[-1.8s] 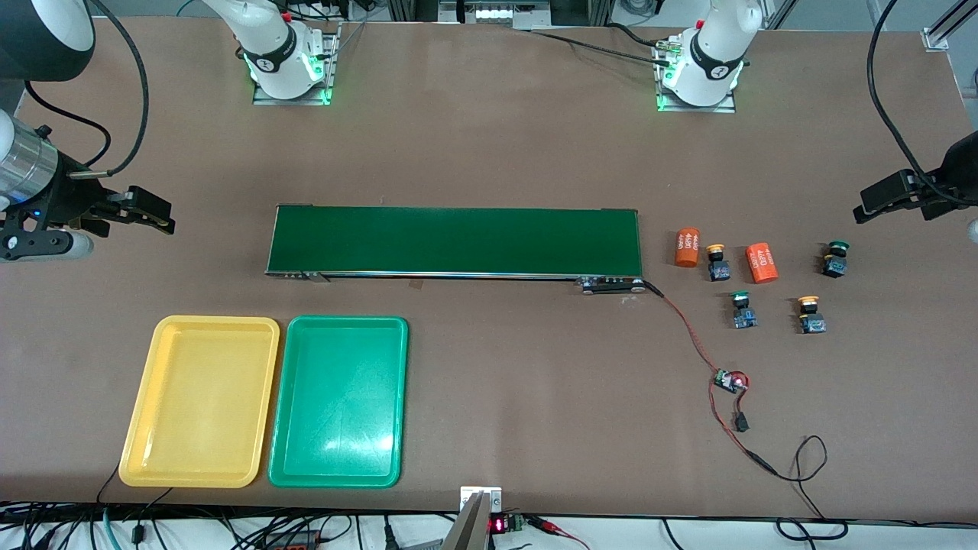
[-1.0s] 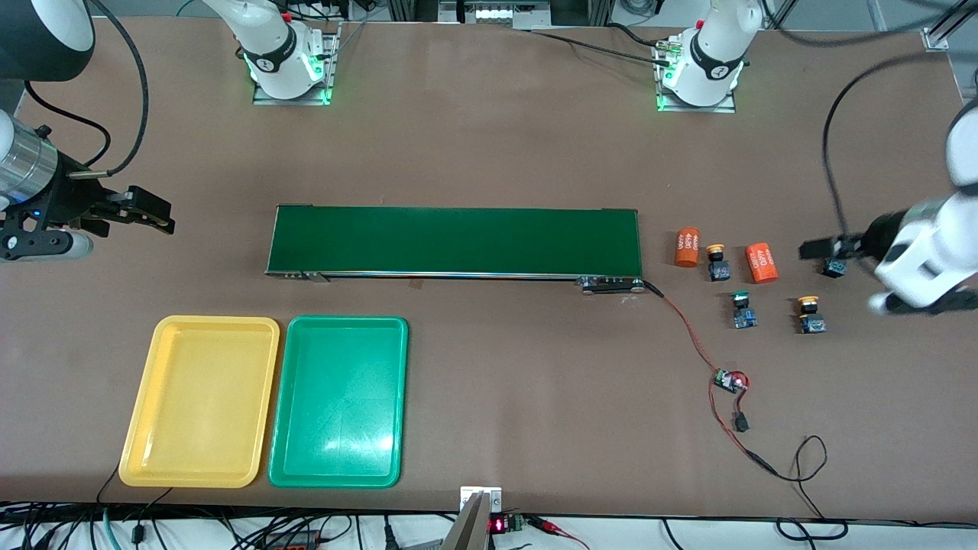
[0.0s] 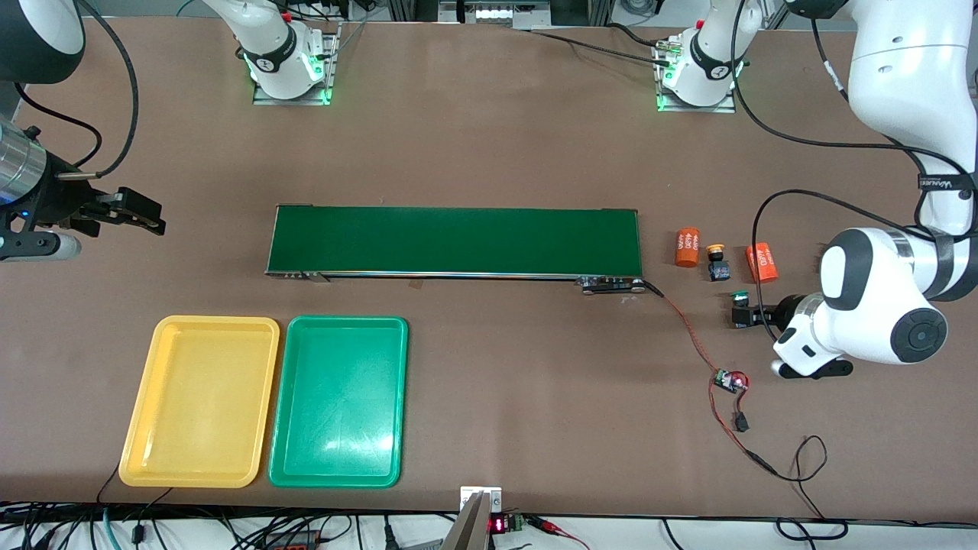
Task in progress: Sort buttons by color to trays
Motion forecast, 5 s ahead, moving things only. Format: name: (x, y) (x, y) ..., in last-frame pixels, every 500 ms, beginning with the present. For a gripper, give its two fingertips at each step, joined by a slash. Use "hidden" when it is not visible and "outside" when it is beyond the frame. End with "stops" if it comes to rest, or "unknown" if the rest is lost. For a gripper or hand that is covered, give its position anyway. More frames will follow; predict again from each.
green-capped push button: (743, 310) (743, 310) (741, 310) (740, 310) (732, 299) (710, 268) (678, 239) (650, 229) (628, 229) (615, 233) (602, 237)
robot's left gripper: (735, 312)/(778, 309) (725, 326)/(765, 323) (730, 324)/(769, 321) (727, 315)/(757, 312) (724, 311)/(738, 311) (700, 274)/(716, 276) (664, 243)/(680, 246) (635, 234)/(650, 236) (621, 235)/(635, 236) (605, 241)/(619, 242) (599, 255)/(630, 257)
robot's right gripper: (100, 231)/(160, 230) (99, 229)/(159, 228) (107, 229)/(166, 230) (115, 226)/(171, 232) (115, 226)/(171, 232) (98, 232)/(160, 228) (99, 230)/(161, 225) (97, 222)/(158, 218) (91, 224)/(152, 221) (82, 257)/(144, 254) (73, 302)/(134, 299)

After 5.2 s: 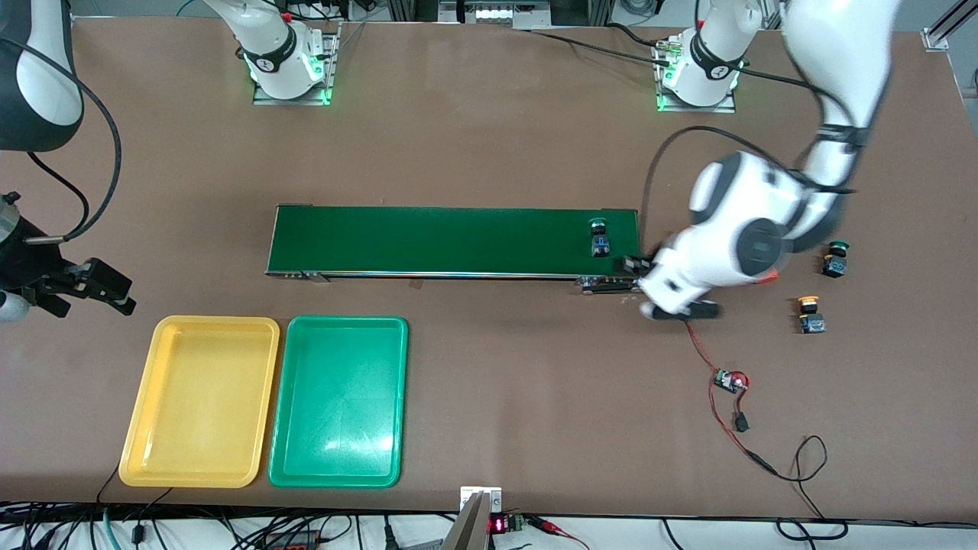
green-capped push button: (599, 237) (588, 237) (579, 237) (570, 237) (559, 237) (550, 237) (541, 237) (532, 237) (522, 237) (512, 237) (504, 237)
yellow-capped push button: (811, 315) (811, 315) (811, 315) (811, 315) (811, 315) (811, 315) (810, 315) (807, 317) (800, 316) (732, 286) (664, 258)
robot's left gripper: (617, 267)/(659, 266) (742, 302)/(781, 289) (795, 304)/(834, 293) (801, 330)/(840, 321) (801, 336)/(840, 330) (796, 330)/(834, 325) (788, 322)/(825, 317) (799, 317)/(816, 315) (787, 319)/(806, 320) (722, 285)/(741, 288) (647, 264)/(666, 267)
robot's right gripper: (68, 311)/(129, 310) (66, 320)/(126, 319) (67, 283)/(124, 283) (63, 253)/(119, 254) (75, 238)/(130, 238) (80, 239)/(135, 239) (86, 240)/(140, 239) (89, 240)/(144, 239) (91, 240)/(145, 239) (103, 242)/(157, 240) (106, 243)/(160, 240)

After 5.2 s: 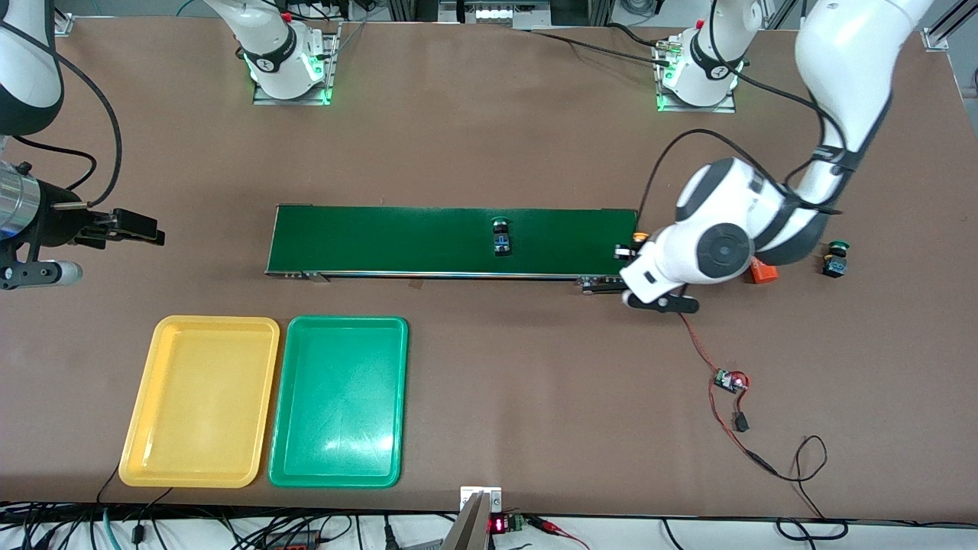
green-capped push button: (501, 237) (492, 237) (484, 237) (474, 237) (465, 237) (456, 236) (447, 236) (437, 235) (427, 235) (417, 235) (408, 235)
yellow-capped push button: (639, 249) (607, 242) (594, 240) (592, 240) (586, 240) (577, 240) (567, 240) (558, 240) (548, 240) (538, 240) (528, 240)
robot's left gripper: (624, 255)/(643, 257) (600, 245)/(618, 246) (586, 239)/(604, 240) (578, 244)/(612, 245) (608, 266)/(653, 263) (663, 274)/(705, 269) (672, 260)/(710, 260) (666, 249)/(703, 251) (661, 244)/(698, 246) (670, 244)/(705, 247) (676, 242)/(695, 244)
robot's right gripper: (106, 243)/(160, 240) (103, 241)/(157, 239) (105, 234)/(159, 232) (116, 227)/(168, 225) (144, 235)/(195, 231) (207, 216)/(255, 212) (269, 199)/(316, 197) (321, 208)/(365, 206) (345, 222)/(388, 221) (348, 229)/(390, 229) (350, 231)/(392, 230)

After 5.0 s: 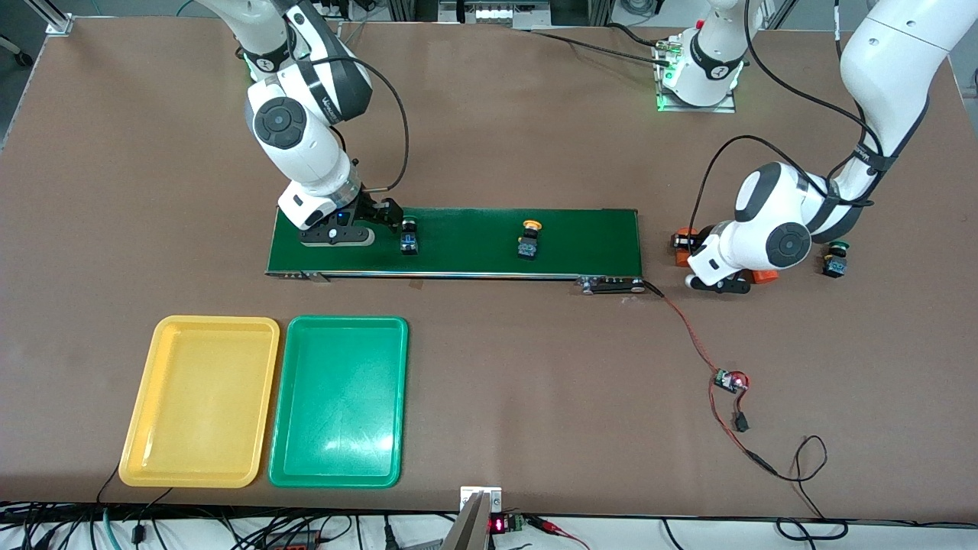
green-capped push button: (408, 235) (400, 232) (382, 240) (356, 255) (338, 281) (337, 329) (336, 378) (334, 394) (332, 401) stops
yellow-capped push button: (529, 240) (520, 240) (511, 239) (501, 239) (491, 238) (481, 238) (471, 238) (462, 238) (452, 238) (443, 238) (434, 238)
orange cylinder: (685, 247) hidden hidden hidden (600, 239) (593, 240) (587, 241) (579, 241) (570, 241) (561, 241) (552, 241)
robot's left gripper: (676, 242)/(695, 244) (665, 241)/(686, 246) (628, 222)/(642, 241) (612, 227)/(615, 248) (607, 228)/(607, 249) (607, 227)/(606, 257) (643, 228)/(643, 273) (702, 261)/(699, 311) (686, 261)/(694, 309) (706, 292)/(743, 325) (739, 294)/(778, 315)
robot's right gripper: (350, 231)/(392, 230) (372, 232)/(412, 231) (378, 237)/(403, 234) (372, 249)/(386, 248) (307, 301)/(325, 300) (323, 368)/(338, 366) (320, 377)/(338, 375) (304, 364)/(346, 359) (328, 298)/(373, 297) (371, 263)/(415, 265) (378, 246)/(421, 248)

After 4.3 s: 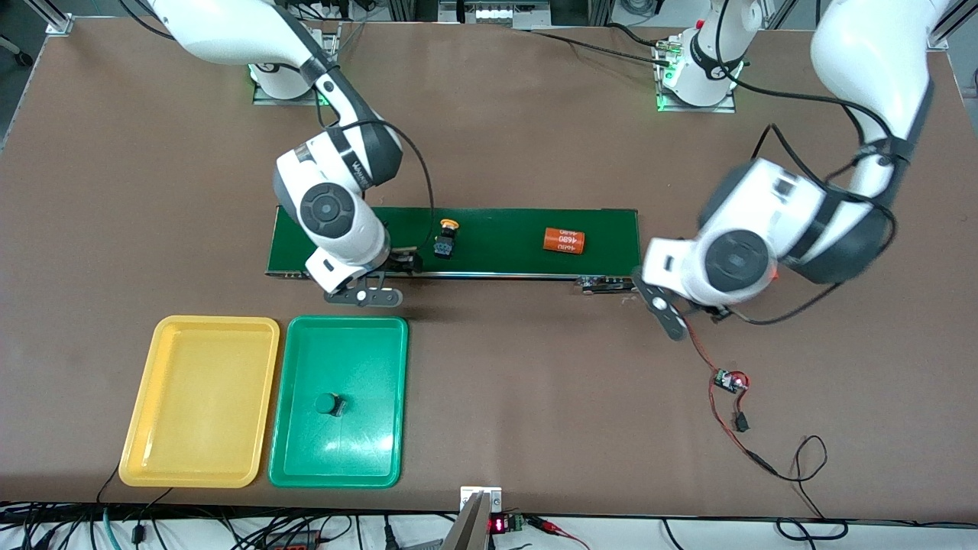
yellow-capped push button: (446, 238) (437, 238) (428, 238) (414, 240) (393, 244) (372, 247) (294, 287) (204, 312) (184, 349) (199, 370) (201, 372)
orange cylinder: (564, 241) (555, 241) (546, 240) (537, 240) (529, 240) (520, 240) (512, 240) (504, 240) (493, 240) (485, 240) (475, 240)
yellow-capped push button: hidden hidden hidden (718, 263) (718, 263) (718, 263) (718, 263) (706, 263) (638, 244) (601, 237) (591, 237)
robot's left gripper: (679, 266)/(708, 306) (733, 300)/(772, 325) (730, 281)/(771, 292) (689, 268)/(731, 267) (713, 273)/(755, 270) (697, 267)/(736, 265) (700, 263)/(726, 261) (696, 264)/(714, 264) (628, 248)/(645, 253) (593, 229)/(610, 234) (583, 236)/(609, 245)
robot's right gripper: (365, 269)/(409, 271) (374, 251)/(418, 253) (387, 238)/(430, 241) (389, 243)/(430, 246) (395, 254)/(418, 257) (361, 266)/(379, 268) (281, 311)/(301, 313) (189, 334)/(209, 331) (173, 366)/(193, 363) (188, 390)/(207, 387) (174, 391)/(218, 384)

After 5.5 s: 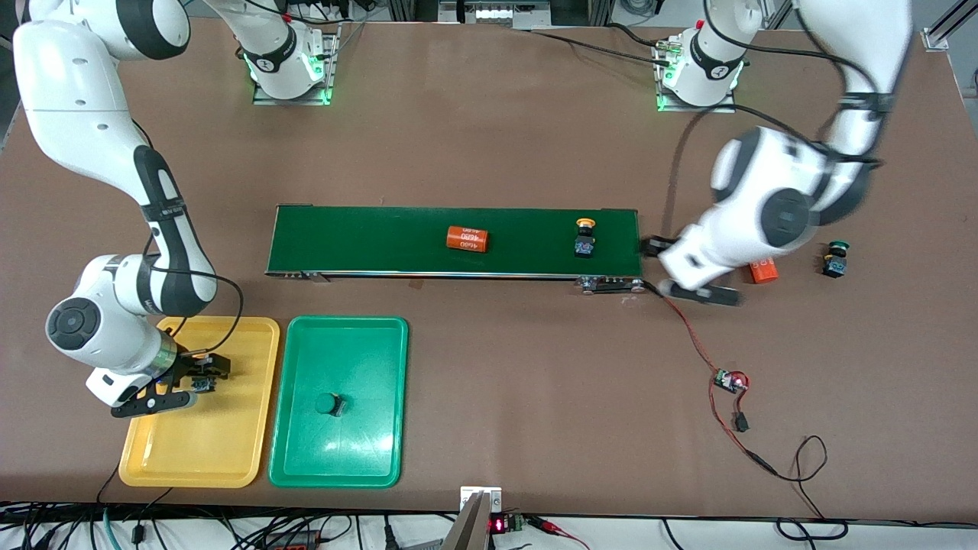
orange cylinder: (466, 240) (458, 239) (449, 238) (441, 238) (432, 238) (424, 238) (415, 238) (406, 238) (398, 238) (389, 237) (381, 237)
yellow-capped push button: (585, 237) (577, 237) (569, 237) (560, 237) (550, 237) (541, 237) (533, 237) (525, 237) (516, 237) (507, 237) (497, 237)
orange cylinder: (761, 263) (761, 263) (761, 263) (760, 264) (758, 265) (739, 262) (684, 252) (629, 241) (615, 241) (606, 243) (597, 244)
robot's left gripper: (640, 253)/(683, 260) (735, 271)/(775, 264) (759, 260)/(797, 250) (748, 262)/(784, 252) (742, 258)/(768, 250) (739, 258)/(760, 253) (663, 227)/(685, 237) (623, 229)/(633, 250) (616, 235)/(617, 256) (617, 235)/(616, 256) (625, 232)/(627, 273)
robot's right gripper: (178, 383)/(222, 376) (156, 323)/(205, 316) (163, 236)/(212, 231) (178, 188)/(226, 184) (180, 220)/(228, 217) (208, 214)/(253, 212) (269, 209)/(312, 210) (314, 214)/(356, 217) (335, 214)/(375, 220) (353, 218)/(393, 224) (352, 219)/(392, 225)

